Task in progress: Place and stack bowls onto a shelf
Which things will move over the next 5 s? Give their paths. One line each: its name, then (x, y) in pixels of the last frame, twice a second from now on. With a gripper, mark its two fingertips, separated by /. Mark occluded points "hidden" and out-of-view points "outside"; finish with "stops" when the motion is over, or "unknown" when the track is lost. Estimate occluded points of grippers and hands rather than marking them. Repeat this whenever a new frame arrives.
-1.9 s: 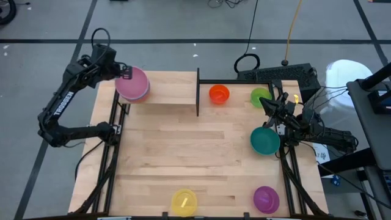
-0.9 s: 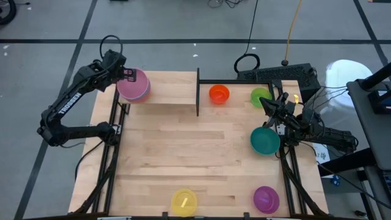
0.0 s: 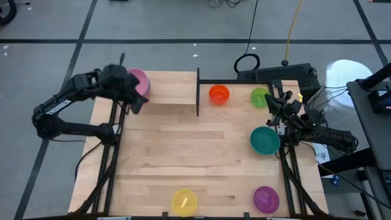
robot's left gripper: (149, 101)/(149, 101) (160, 128)/(160, 129) (186, 149)/(186, 149) (192, 137)/(192, 137) (192, 133)/(192, 133) stops
robot's right gripper: (266, 95)/(266, 95) (271, 92)/(271, 92) (262, 103)/(262, 103) (255, 110)/(255, 110) (254, 125)/(254, 124) (258, 136)/(259, 133) (253, 146)/(255, 144) (248, 150)/(249, 148) (236, 152)/(237, 150) (242, 142)/(243, 141) (255, 141)/(255, 140)

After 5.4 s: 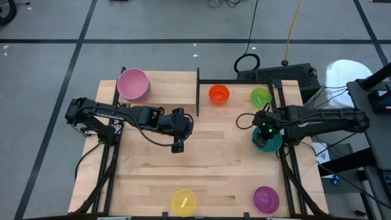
teal bowl: (267, 139) (267, 138) (266, 138) (251, 132) (236, 137) (229, 142) (227, 136) (228, 136) stops
robot's left gripper: (192, 133)/(192, 133) (192, 133)/(191, 133) (191, 133)/(191, 133) (191, 133)/(191, 133) (192, 133)/(192, 133) (196, 127)/(196, 127) (198, 125)/(198, 126) (201, 124)/(201, 125) (205, 122)/(204, 125) (209, 127)/(208, 130) (214, 131)/(213, 133)
robot's right gripper: (255, 142)/(256, 140) (252, 143)/(254, 141) (251, 144)/(253, 142) (243, 143)/(243, 143) (238, 151)/(238, 151) (235, 155)/(235, 155) (234, 149)/(234, 149) (234, 149)/(234, 149) (233, 148)/(233, 148) (236, 144)/(236, 144) (239, 146)/(239, 146)

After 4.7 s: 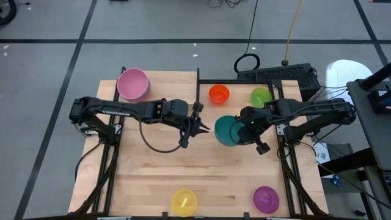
teal bowl: (230, 131) (229, 136) (230, 136) (229, 136) (228, 137) (226, 141) (226, 141) (225, 141) (224, 135) (219, 116) (205, 84)
robot's left gripper: (210, 129)/(209, 131) (215, 134)/(214, 136) (215, 136)/(215, 136) (215, 137)/(214, 140) (216, 139)/(215, 140) (214, 143)/(213, 145) (215, 149)/(213, 150) (216, 150)/(216, 150) (218, 147)/(218, 147) (212, 133)/(212, 133) (203, 97)/(203, 98)
robot's right gripper: (239, 144)/(239, 144) (240, 148)/(240, 148) (241, 148)/(241, 148) (240, 148)/(240, 148) (238, 148)/(238, 148) (237, 150)/(237, 150) (234, 149)/(234, 149) (234, 149)/(234, 149) (222, 141)/(222, 139) (226, 117)/(225, 111) (241, 110)/(241, 104)

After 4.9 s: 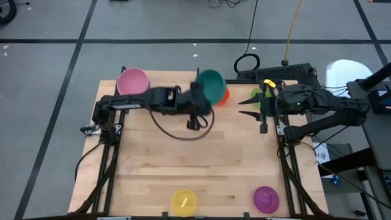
teal bowl: (211, 87) (180, 74) (150, 61) (125, 54) (124, 70) (129, 79) (133, 83) stops
robot's left gripper: (208, 105)/(208, 105) (180, 81)/(180, 82) (146, 65)/(146, 65) (135, 70)/(135, 70) (131, 86)/(132, 86) (140, 92)/(140, 92) (144, 92)/(145, 93) (145, 87)/(146, 88) (141, 88)/(142, 90) stops
robot's right gripper: (239, 111)/(239, 104) (245, 109)/(245, 102) stops

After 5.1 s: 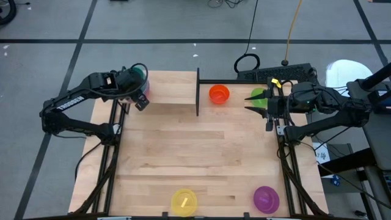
robot's left gripper: (141, 90)/(142, 91) (140, 90)/(141, 91) (140, 91)/(141, 92) (138, 87)/(141, 90) (138, 83)/(141, 86) (144, 87)/(145, 90) (149, 107)/(149, 111) (149, 110)/(149, 114) stops
robot's right gripper: (245, 106)/(245, 100) (245, 106)/(245, 100) (245, 106)/(245, 100) (245, 106)/(245, 100) (245, 106)/(245, 100) (249, 102)/(251, 96) (266, 135)/(265, 129) (271, 165)/(269, 160) (261, 181)/(259, 177) (266, 187)/(264, 183) (261, 188)/(260, 183)

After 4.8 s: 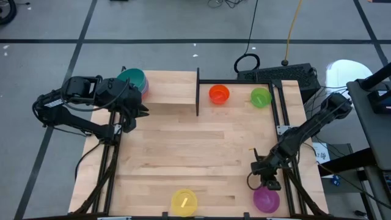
purple bowl: (266, 199) (265, 196) (254, 175) (243, 153) (227, 132) (206, 114) (195, 102) (187, 90) stops
robot's left gripper: (149, 111)/(149, 115) (149, 111)/(149, 115) (149, 111)/(149, 115) (149, 111)/(149, 115) (149, 111)/(149, 115) (151, 110)/(151, 114) (158, 107)/(158, 111) (161, 109)/(161, 113) stops
robot's right gripper: (263, 187)/(261, 183) (258, 190)/(257, 186) (253, 183)/(253, 183) (250, 157)/(250, 157) (223, 114)/(223, 114) (206, 102)/(206, 102) (194, 89)/(194, 89) (186, 77)/(186, 77) stops

